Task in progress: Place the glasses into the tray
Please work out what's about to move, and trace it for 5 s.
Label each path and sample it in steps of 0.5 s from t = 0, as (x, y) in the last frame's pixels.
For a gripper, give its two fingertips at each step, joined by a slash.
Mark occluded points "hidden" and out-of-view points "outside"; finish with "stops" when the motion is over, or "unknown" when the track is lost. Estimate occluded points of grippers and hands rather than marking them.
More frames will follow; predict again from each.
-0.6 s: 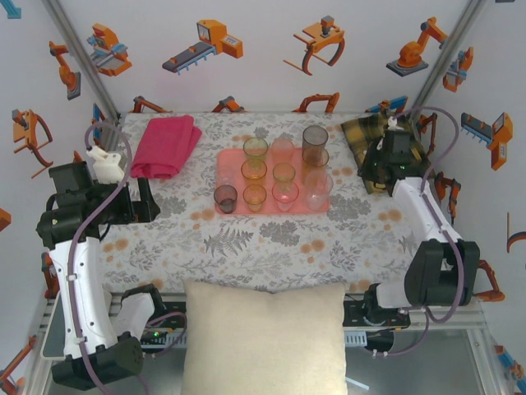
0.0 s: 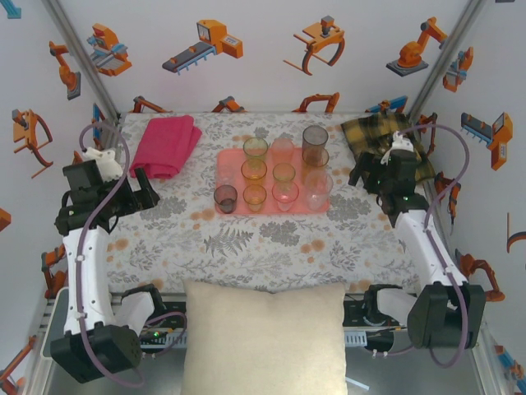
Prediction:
robot's left gripper: (123, 191)/(153, 184) (136, 198)/(162, 192) (138, 199)/(164, 194) (136, 194)/(162, 189) (135, 188)/(161, 183) (147, 186)/(172, 182) (153, 187)/(179, 185) stops
robot's right gripper: (360, 162)/(388, 170) (363, 172)/(393, 179) (367, 180)/(397, 187) (366, 185)/(394, 192) (366, 186)/(394, 194) (365, 187)/(392, 194) (363, 184)/(390, 190) (363, 184)/(390, 190) (357, 184)/(384, 188) stops

